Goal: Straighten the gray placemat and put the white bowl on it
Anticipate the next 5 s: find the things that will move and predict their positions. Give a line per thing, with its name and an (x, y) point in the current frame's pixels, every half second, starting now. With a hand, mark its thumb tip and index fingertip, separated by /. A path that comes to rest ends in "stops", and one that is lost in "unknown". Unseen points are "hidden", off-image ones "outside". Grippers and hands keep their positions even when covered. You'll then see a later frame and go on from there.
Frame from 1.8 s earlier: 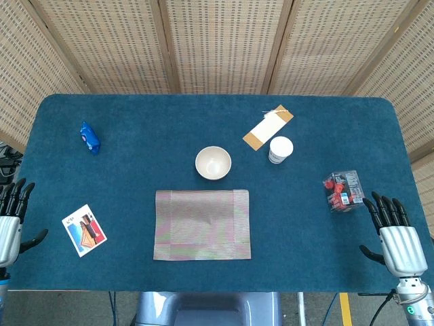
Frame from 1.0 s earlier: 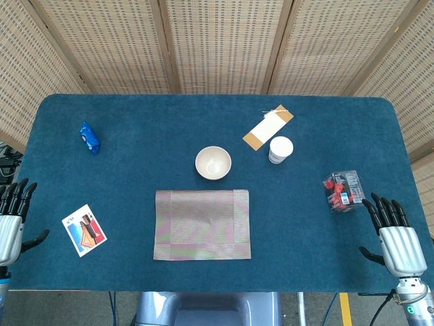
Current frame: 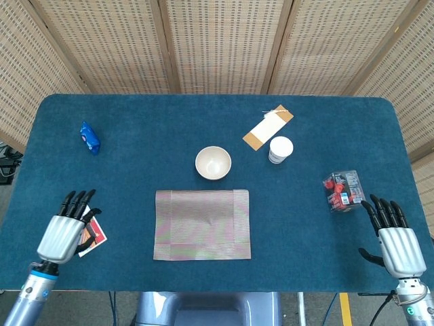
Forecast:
gray woven placemat: (202, 225) (202, 225) (202, 225) (203, 225) (204, 223) (204, 224) (204, 223) (203, 221) (201, 216) (202, 199) (202, 197)
left robot hand: (94, 237)/(100, 211) (134, 249)/(146, 225) (148, 250)/(158, 233) (161, 250)/(168, 240) (161, 249)/(168, 239) (161, 248)/(167, 237) (160, 239)/(166, 228) (158, 213)/(163, 202) (162, 177)/(166, 166) (158, 145)/(162, 134) (148, 148)/(152, 110)
right robot hand: (359, 249)/(361, 201) (362, 247)/(367, 199) (364, 246)/(370, 197) (365, 245)/(372, 196) (364, 246)/(372, 197) (363, 246)/(371, 197) (364, 246)/(372, 197) (368, 244)/(377, 195) (374, 241)/(385, 193) stops

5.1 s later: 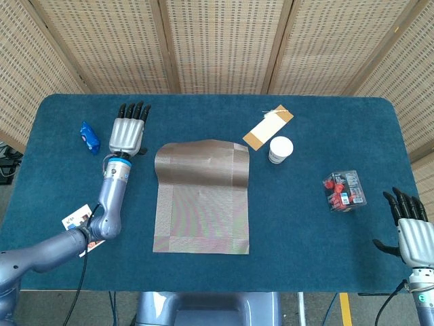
left robot hand: (146, 150)/(150, 105) (112, 172)/(111, 126) (77, 212)/(72, 165) (59, 232)/(50, 186) (52, 239)/(42, 193) (52, 238)/(42, 192) (51, 238)/(40, 191) (53, 238)/(43, 191) (55, 238)/(45, 192) stops
right robot hand: (373, 240)/(384, 193) (365, 246)/(370, 198) (349, 251)/(349, 205) (315, 253)/(308, 214) (271, 261)/(259, 226) (250, 263)/(237, 227) (246, 259)/(235, 224) (242, 257)/(232, 222) (237, 245)/(231, 219) (240, 246)/(233, 223) (238, 245)/(237, 232)

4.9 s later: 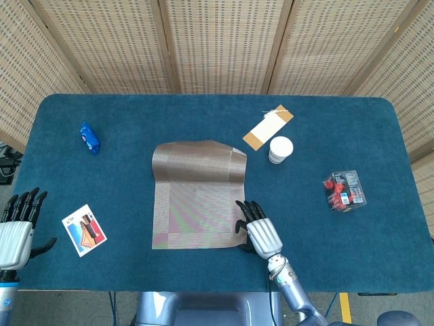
gray woven placemat: (199, 196) (199, 195) (199, 195) (201, 196) (215, 205) (239, 205) (255, 204) (263, 204) stops
left robot hand: (56, 238)/(47, 192) (56, 238)/(47, 192) (56, 238)/(46, 191) (57, 238)/(47, 191) (58, 238)/(50, 191) (58, 238)/(50, 192) (58, 238)/(50, 191) (59, 238)/(51, 191) (64, 237)/(58, 192) (98, 212)/(101, 168) (139, 199)/(151, 159)
right robot hand: (239, 245)/(237, 232) (237, 243)/(237, 234) (237, 240)/(237, 234) (242, 241)/(242, 235) (269, 237)/(269, 229) (301, 220)/(301, 214) (323, 205)/(323, 198) (333, 208)/(333, 188) (347, 225)/(348, 183) (356, 226)/(364, 186) (364, 224)/(376, 184)

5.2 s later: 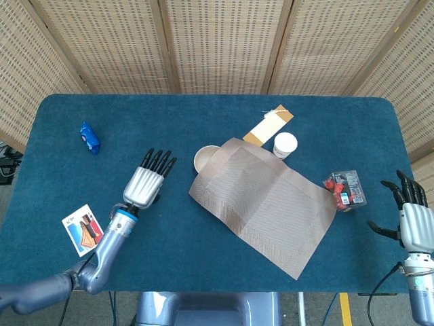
gray woven placemat: (264, 204) (264, 204) (264, 204) (264, 204) (264, 203) (263, 202) (252, 201) (234, 204) (225, 215) (221, 224) (219, 231)
left robot hand: (159, 196)/(176, 158) (187, 193)/(202, 166) (197, 194)/(214, 169) (200, 190)/(208, 176) (199, 189)/(207, 177) (198, 189)/(206, 176) (184, 186)/(193, 173) (165, 199)/(172, 186) (158, 225)/(166, 213) (156, 247)/(165, 236) (157, 260)/(166, 249)
right robot hand: (368, 222)/(381, 182) (371, 218)/(387, 179) (371, 219)/(387, 179) (367, 221)/(381, 182) (366, 221)/(379, 183) (365, 222)/(378, 183) (363, 223)/(376, 184) (358, 227)/(368, 188) (353, 230)/(362, 191) (351, 232)/(359, 193) (350, 233)/(359, 194)

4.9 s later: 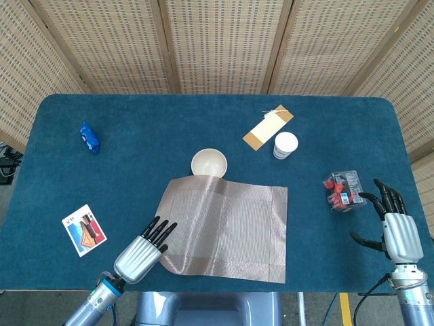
gray woven placemat: (220, 230) (217, 235) (214, 237) stops
white bowl: (209, 165) (209, 165) (209, 165) (209, 165) (209, 165) (209, 165) (209, 165) (211, 164) (218, 162) (218, 172) (217, 198)
left robot hand: (157, 258)/(167, 247) (155, 265)/(166, 253) (152, 266)/(170, 244) (144, 252)/(168, 219) (148, 212)/(168, 178) (170, 182)/(183, 155) (191, 173)/(200, 156) (206, 172)/(215, 159) (209, 172)/(216, 163) (205, 183)/(212, 173) (201, 210)/(209, 200)
right robot hand: (351, 233)/(359, 194) (350, 234)/(358, 194) (350, 234)/(358, 194) (352, 232)/(360, 193) (356, 230)/(366, 191) (361, 226)/(372, 188) (363, 224)/(376, 186) (364, 223)/(377, 186) (363, 224)/(375, 186) (360, 226)/(372, 187) (356, 229)/(366, 190)

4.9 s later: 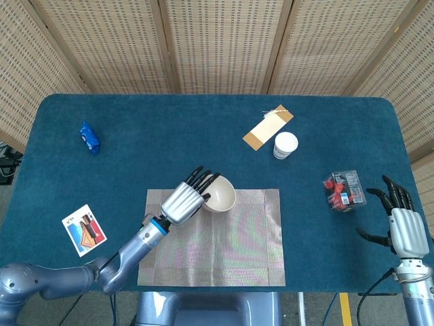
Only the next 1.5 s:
white bowl: (217, 194) (215, 213) (206, 228) (202, 231)
left robot hand: (201, 206)/(210, 196) (199, 225)/(207, 215) (190, 240)/(210, 220) (165, 237)/(187, 204)
right robot hand: (357, 229)/(367, 190) (354, 231)/(363, 192) (351, 234)/(359, 195) (350, 236)/(358, 197)

